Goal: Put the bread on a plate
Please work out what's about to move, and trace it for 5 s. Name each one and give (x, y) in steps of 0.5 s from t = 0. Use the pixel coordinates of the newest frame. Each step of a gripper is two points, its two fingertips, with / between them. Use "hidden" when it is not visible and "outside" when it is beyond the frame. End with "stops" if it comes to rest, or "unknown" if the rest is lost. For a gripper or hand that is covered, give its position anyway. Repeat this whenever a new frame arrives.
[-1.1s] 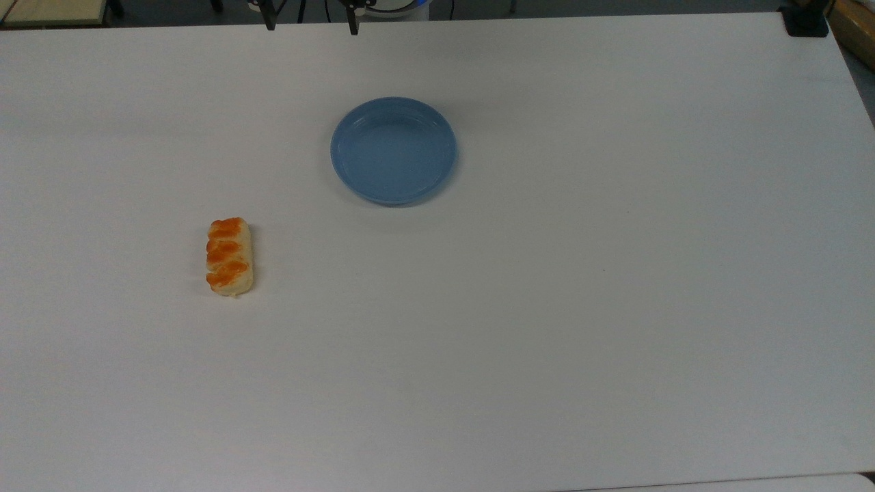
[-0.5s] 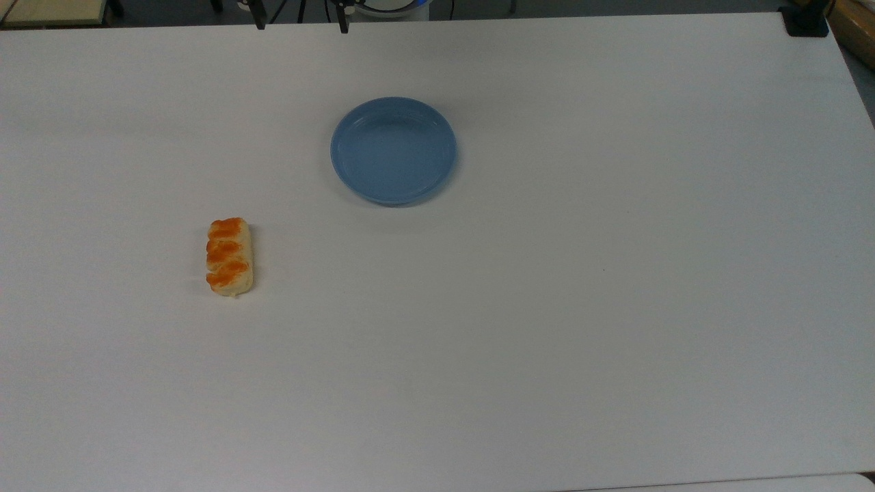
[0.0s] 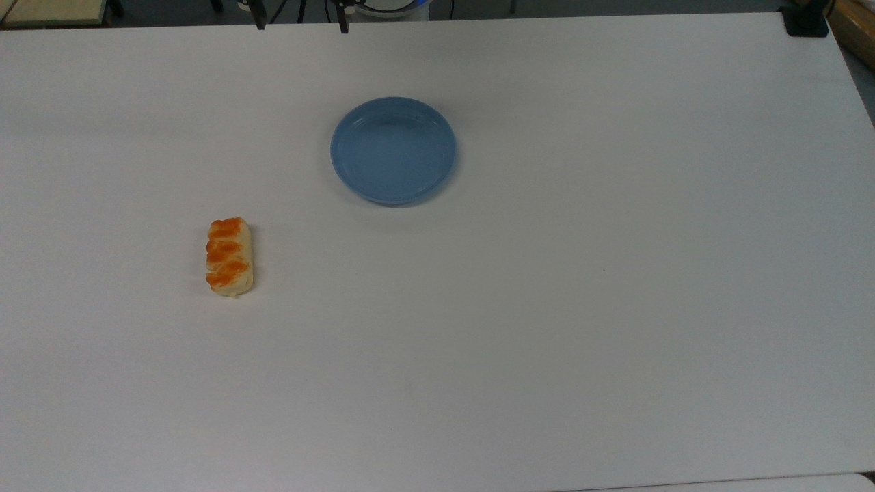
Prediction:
golden bread roll: (230, 257) (230, 257) (230, 257) (230, 257) (230, 257) (230, 257) (230, 257) (232, 264) (317, 231) (389, 182) (399, 156)
gripper: (266, 26)/(341, 30) (271, 29)/(346, 32) (279, 77)/(349, 82) (186, 175)/(251, 190) (156, 207)/(217, 220) (185, 222)/(246, 232) (199, 252)/(254, 262) (222, 265)/(247, 270) (298, 236)/(324, 238) (380, 186)/(406, 186) (389, 157)/(416, 158)

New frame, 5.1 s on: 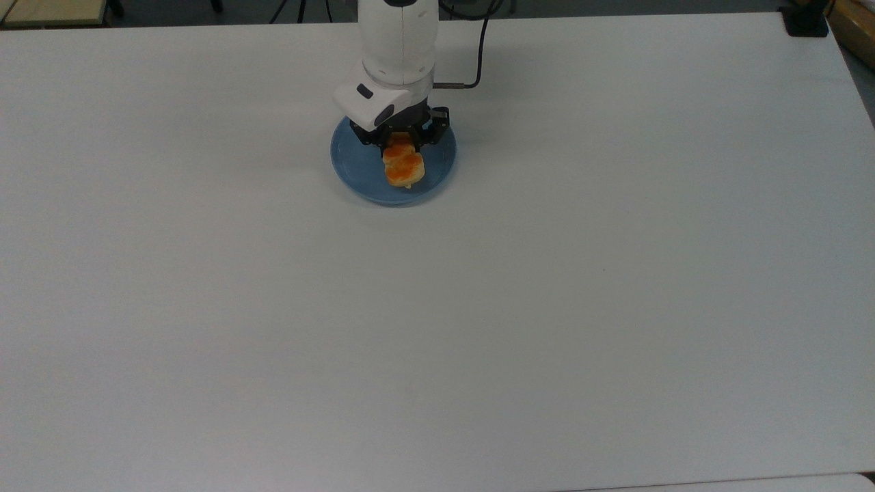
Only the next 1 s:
gripper: (388, 156)/(417, 156) (371, 150)/(427, 151) (343, 126)/(406, 134)

